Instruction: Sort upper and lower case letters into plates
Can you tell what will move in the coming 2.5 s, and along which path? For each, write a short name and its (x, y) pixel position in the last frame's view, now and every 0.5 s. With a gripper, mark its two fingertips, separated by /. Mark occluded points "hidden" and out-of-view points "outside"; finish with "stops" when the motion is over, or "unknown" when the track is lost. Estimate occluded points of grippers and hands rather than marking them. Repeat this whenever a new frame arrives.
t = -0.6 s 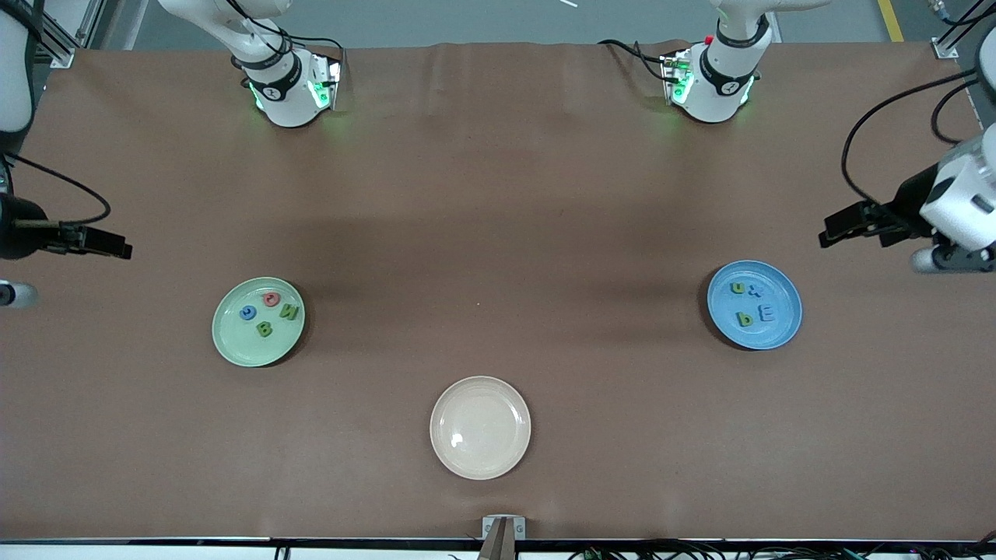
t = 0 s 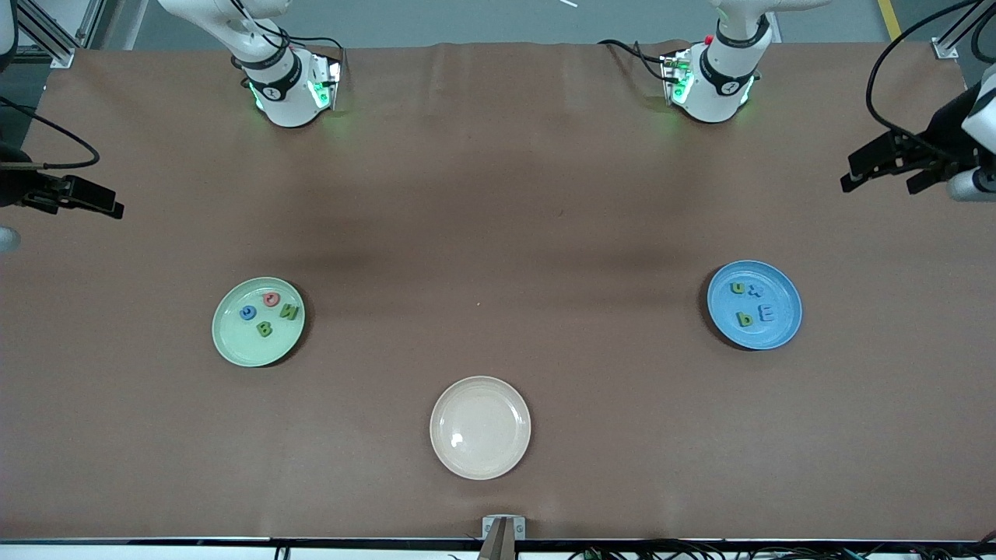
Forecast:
robot's left gripper: (844, 188)/(904, 190) (857, 163)/(921, 166) (862, 175)/(927, 177) (857, 198)/(921, 200) (866, 196)/(931, 198) (870, 201)/(936, 202)
robot's right gripper: (61, 209)/(121, 213) (51, 190)/(111, 194) (50, 191)/(111, 193) (47, 188)/(109, 190) (54, 179)/(113, 182) (58, 180)/(117, 183)

